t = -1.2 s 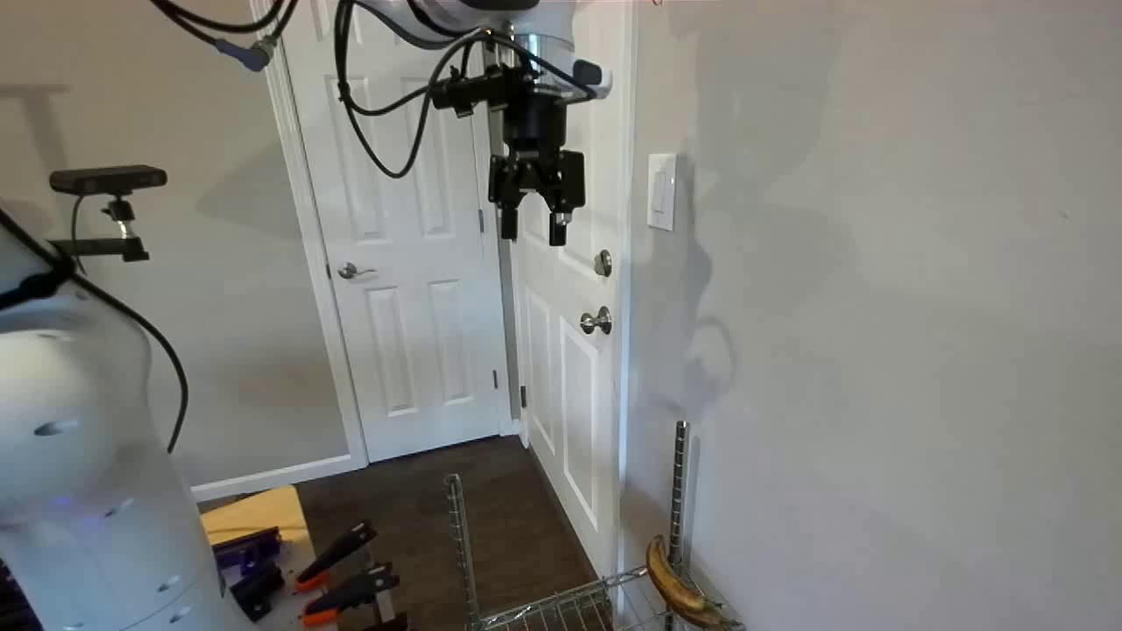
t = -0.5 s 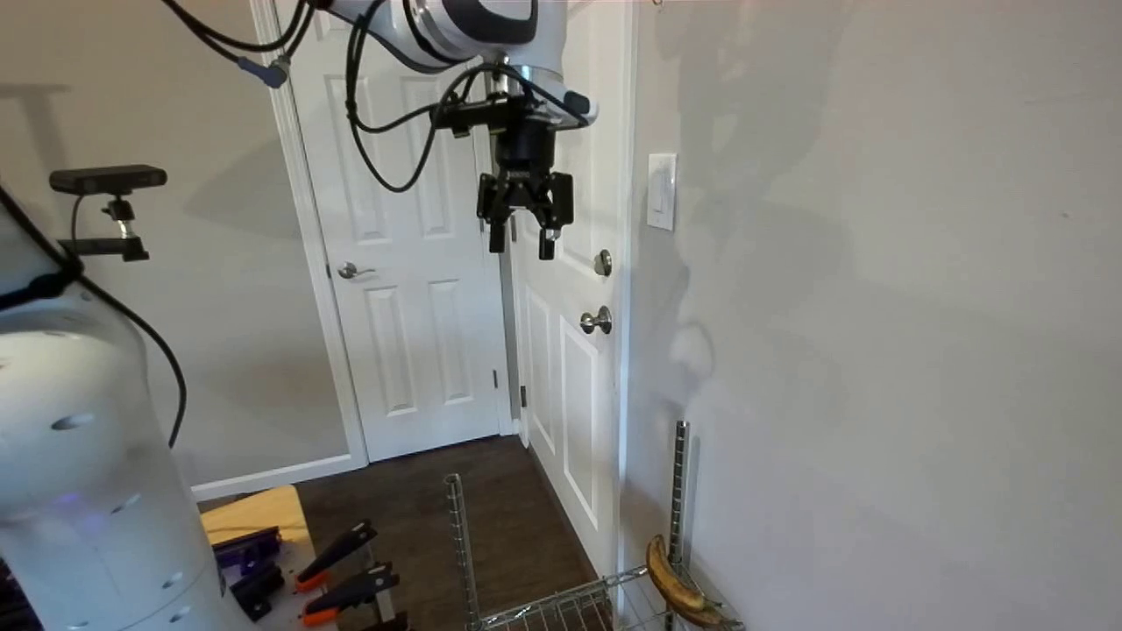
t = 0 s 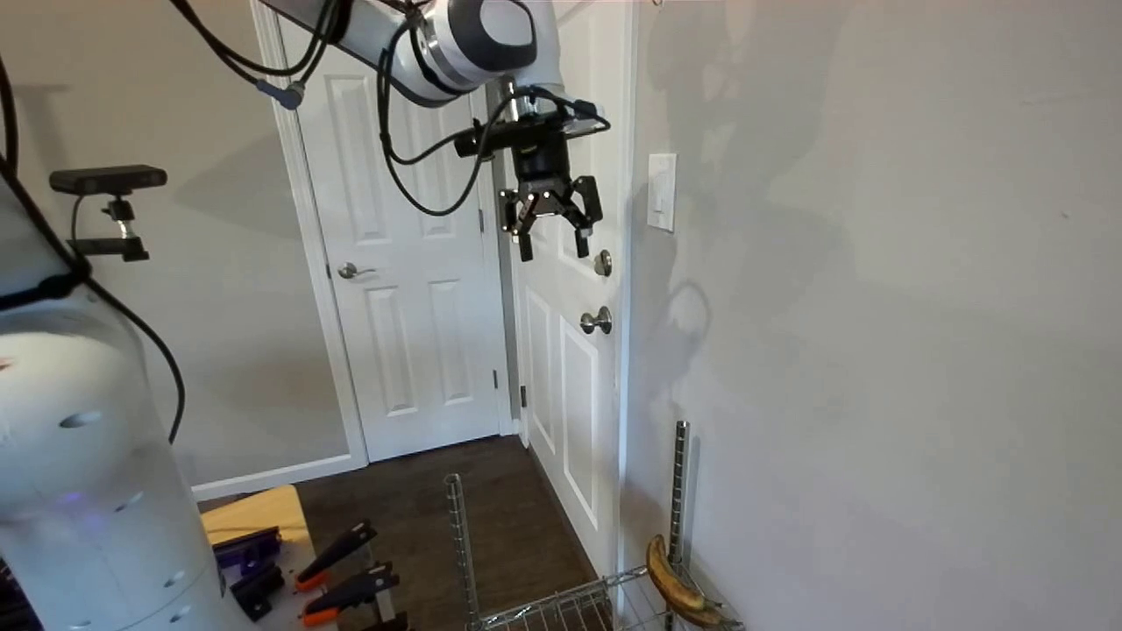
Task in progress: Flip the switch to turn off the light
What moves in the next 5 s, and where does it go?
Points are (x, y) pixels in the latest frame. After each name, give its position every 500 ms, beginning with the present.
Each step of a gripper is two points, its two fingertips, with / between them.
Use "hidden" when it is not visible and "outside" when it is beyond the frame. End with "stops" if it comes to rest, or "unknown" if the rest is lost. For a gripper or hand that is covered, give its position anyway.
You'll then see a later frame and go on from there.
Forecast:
gripper: (582, 258)/(531, 262) (609, 269)/(553, 282) (601, 243)/(544, 262) (592, 227)/(534, 240) (587, 232)/(531, 240) (584, 232)/(529, 240) (590, 232)/(539, 239) (613, 232)/(568, 239) (644, 207)/(599, 216) (652, 202)/(607, 211) (658, 212)/(613, 220)

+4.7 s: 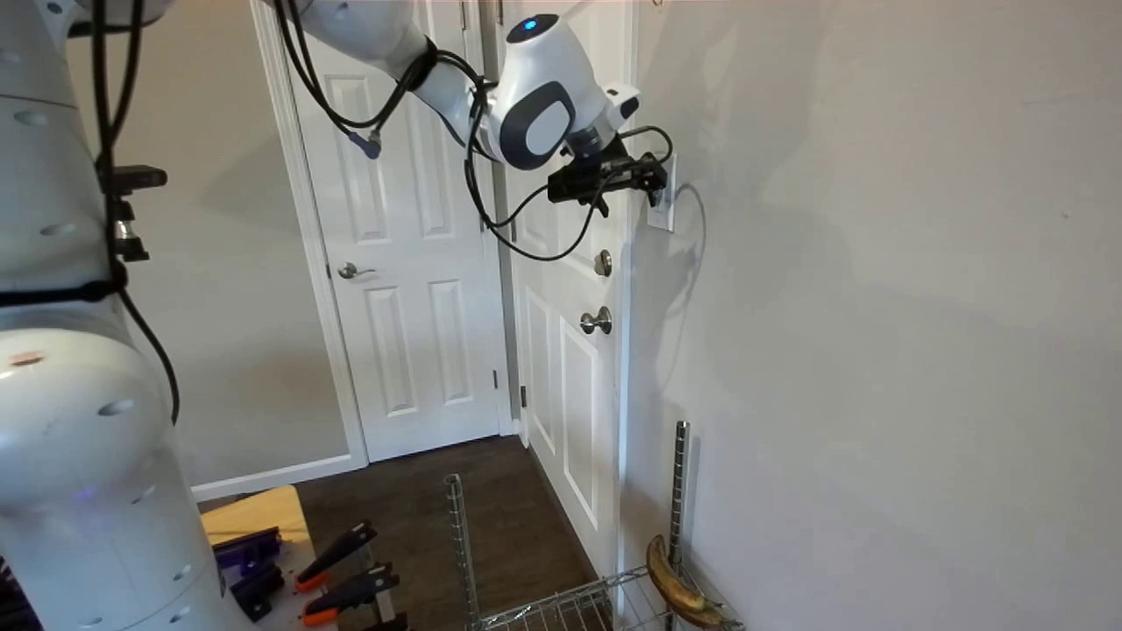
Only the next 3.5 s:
gripper: (654, 206)/(609, 215) (657, 212)/(613, 219) (655, 213)/(611, 218) (654, 212)/(611, 220) (653, 215)/(611, 223) (637, 199)/(596, 202) (625, 197)/(587, 196) (624, 199)/(586, 197)

